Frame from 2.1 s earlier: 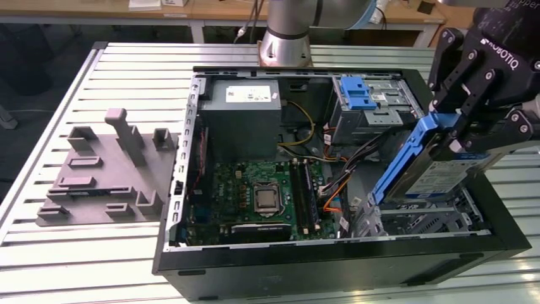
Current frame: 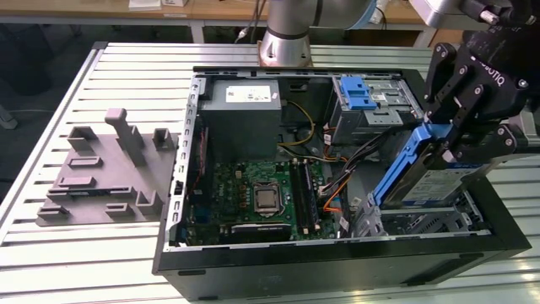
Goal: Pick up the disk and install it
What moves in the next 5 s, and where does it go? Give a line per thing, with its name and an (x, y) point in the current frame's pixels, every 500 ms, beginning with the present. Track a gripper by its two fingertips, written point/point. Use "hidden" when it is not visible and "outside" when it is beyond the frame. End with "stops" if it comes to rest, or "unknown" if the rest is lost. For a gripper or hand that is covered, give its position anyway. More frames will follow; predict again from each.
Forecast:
hard disk in blue caddy: (434, 169) (431, 171) (429, 174) (426, 176) (424, 179) (421, 182) (418, 185) (416, 188) (413, 191) (410, 195) (407, 199)
gripper: (421, 146)/(431, 166) (419, 149)/(428, 169) (416, 153)/(425, 173) (414, 157)/(422, 177) (411, 161)/(419, 181) (408, 165)/(416, 184) (406, 168)/(413, 188) (403, 172)/(411, 191) (401, 175)/(408, 194) stops

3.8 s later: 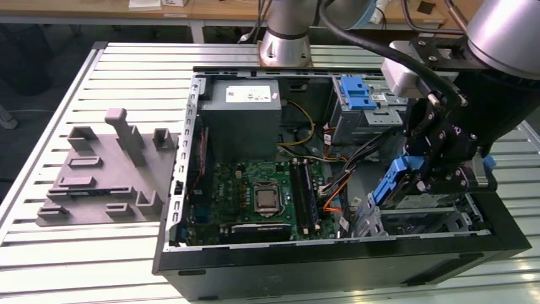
hard disk in blue caddy: (414, 190) (411, 194) (408, 197) (404, 202) (398, 210) stops
gripper: (402, 174)/(409, 193) (401, 176)/(407, 195) (400, 176)/(407, 195) (400, 176)/(408, 196) (399, 175)/(407, 199) (400, 183)/(404, 193) (401, 189)/(401, 189) (401, 189)/(401, 189) (401, 189)/(401, 189) (401, 189)/(401, 189) (411, 189)/(411, 189)

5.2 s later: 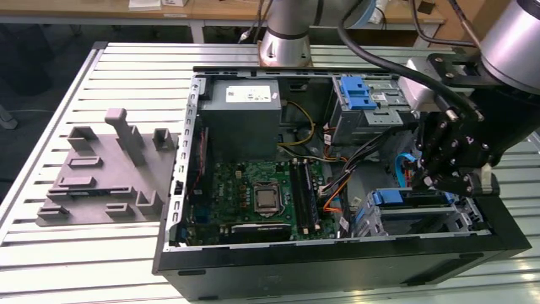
gripper: (418, 188)/(418, 189) (434, 188)/(435, 188) (439, 186)/(439, 186) (442, 181)/(442, 181) (442, 173)/(443, 173) (441, 171)/(441, 171) (440, 170)/(440, 170) (438, 169)/(439, 170) (435, 166)/(438, 172) (433, 163)/(437, 172) (431, 163)/(435, 172)

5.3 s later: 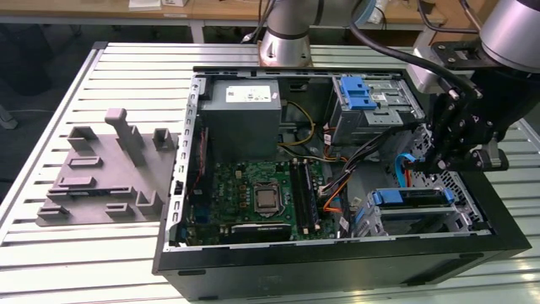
gripper: (430, 164)/(434, 174) (429, 167)/(433, 176) (431, 170)/(432, 174) (429, 170)/(431, 174) (431, 179)/(433, 183) (431, 181)/(433, 185) (431, 181)/(433, 186) (430, 185)/(432, 189) stops

